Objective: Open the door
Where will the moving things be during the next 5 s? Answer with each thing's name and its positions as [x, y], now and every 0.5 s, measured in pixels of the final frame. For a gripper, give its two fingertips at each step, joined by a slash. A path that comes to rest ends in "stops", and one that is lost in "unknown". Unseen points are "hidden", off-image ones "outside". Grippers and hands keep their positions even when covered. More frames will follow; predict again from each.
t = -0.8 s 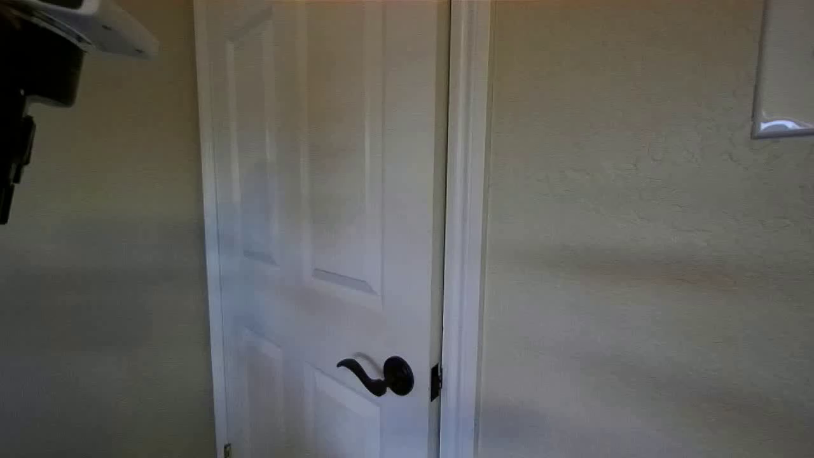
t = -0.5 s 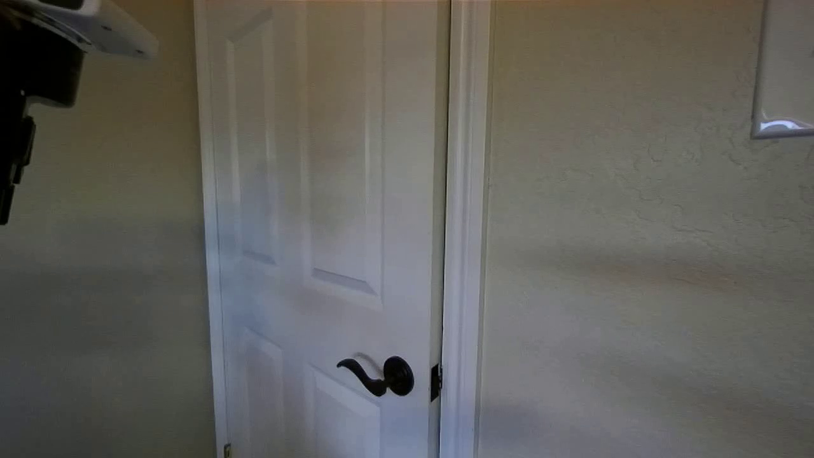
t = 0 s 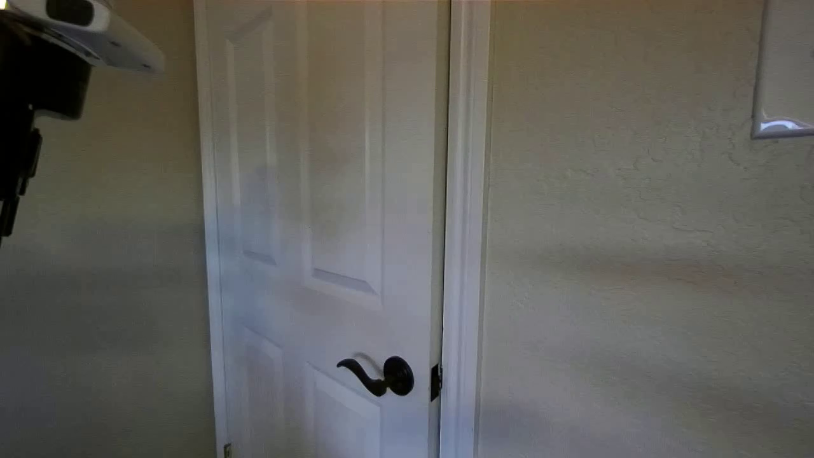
gripper: outside [64, 348]/[93, 317] [156, 374]/[184, 340] [161, 371]/[188, 338] [195, 406]/[235, 371] [240, 400]/[284, 367] [293, 371]/[334, 338] [310, 379]/[353, 346] [319, 388]/[362, 355] [330, 392]/[369, 360] [344, 388]/[362, 372]

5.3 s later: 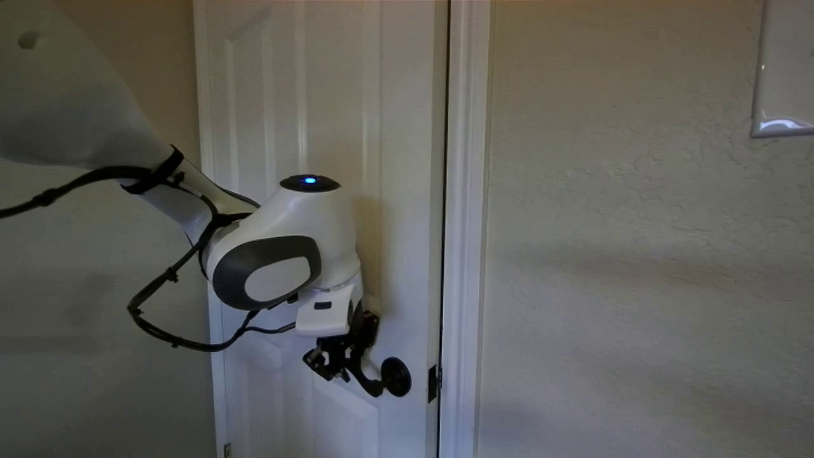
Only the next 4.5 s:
white panel door with black lever handle: [329, 226] [321, 226] [307, 226] [280, 226] [248, 226] [234, 226] [233, 226] [239, 226] [252, 226] [260, 226]
gripper: [346, 381]/[356, 372] [332, 388]/[336, 384] [302, 400]/[307, 396] [240, 428]/[266, 409] outside/[204, 423] outside/[199, 423] [154, 427]/[200, 373] [158, 296]/[174, 260] [107, 303]/[126, 269] [83, 313]/[123, 280]

